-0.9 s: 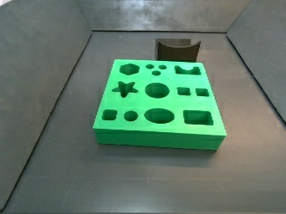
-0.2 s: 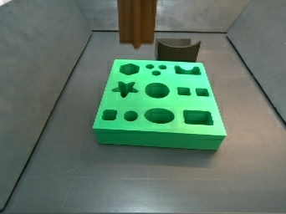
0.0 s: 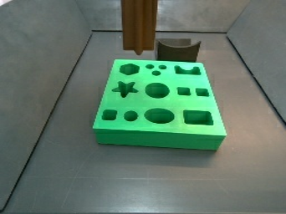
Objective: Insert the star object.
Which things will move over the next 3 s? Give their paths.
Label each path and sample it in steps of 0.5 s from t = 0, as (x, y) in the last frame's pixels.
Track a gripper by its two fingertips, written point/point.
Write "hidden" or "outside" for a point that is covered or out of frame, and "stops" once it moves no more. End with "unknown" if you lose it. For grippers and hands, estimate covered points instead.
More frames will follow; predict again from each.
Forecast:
brown star-shaped peg: (139, 19) (139, 43) (127, 66) (124, 69) (125, 68) (129, 65) (125, 75)
robot gripper: outside (128, 21)/(150, 21) (118, 45)/(138, 46) (114, 48)/(135, 49) (115, 46)/(136, 48) (119, 44)/(140, 46) (116, 54)/(136, 56)

